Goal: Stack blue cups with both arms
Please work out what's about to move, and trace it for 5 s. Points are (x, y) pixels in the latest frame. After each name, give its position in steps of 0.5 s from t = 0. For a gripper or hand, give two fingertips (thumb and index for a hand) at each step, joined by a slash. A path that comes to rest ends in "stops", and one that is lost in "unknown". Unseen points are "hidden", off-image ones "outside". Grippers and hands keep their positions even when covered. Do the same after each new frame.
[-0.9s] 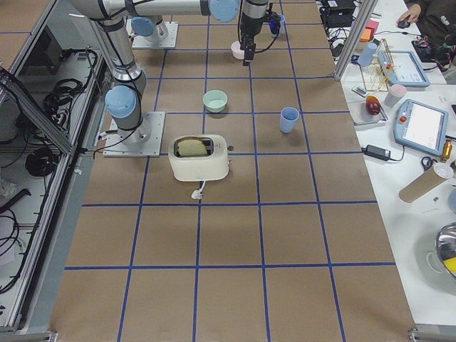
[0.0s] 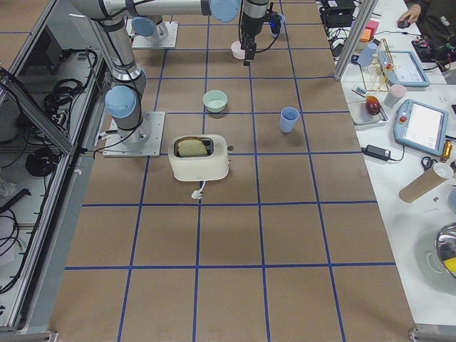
blue cup: (289, 120) (289, 120) (289, 120) (289, 120) (288, 120) (288, 121) (287, 121) (286, 121) (285, 109) (282, 86) (277, 70)
blue cup: (276, 24) hidden hidden hidden hidden (281, 35) (275, 52) (269, 68) hidden (269, 72) (269, 72)
right gripper: (247, 66)/(247, 62) (262, 79)/(262, 75) (278, 93)/(278, 89) (292, 107)/(292, 102) (296, 119)/(294, 114) (297, 127)/(295, 122) (294, 127)/(292, 123) (291, 127)/(290, 123) (289, 115)/(289, 111) (284, 89)/(284, 86) (277, 72)/(278, 69)
left gripper: outside outside outside (279, 22)/(279, 18) (281, 27)/(281, 23) (281, 35)/(280, 31) (275, 50)/(275, 46) (270, 62)/(270, 59) (263, 42)/(263, 38) (245, 18)/(245, 15) outside

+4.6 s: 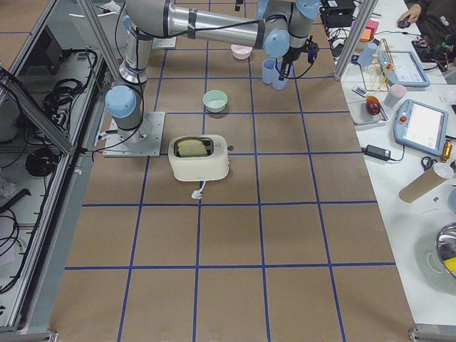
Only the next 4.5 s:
blue cup: (280, 77) (276, 67) (271, 57) (270, 55) (270, 57) (270, 60) (270, 62) stops
right gripper: (281, 80)/(281, 76) (276, 69)/(276, 66) (270, 59)/(271, 55) (269, 57)/(269, 53) (270, 59)/(270, 55) (272, 60)/(272, 56) (275, 61)/(275, 57) (269, 64)/(269, 60) (258, 67)/(259, 63) (251, 69)/(252, 65)
human hand: (408, 23)/(398, 21) (398, 16)/(389, 14) (388, 10)/(381, 7) (384, 7)/(379, 4) (384, 6)/(379, 3) outside outside outside outside outside

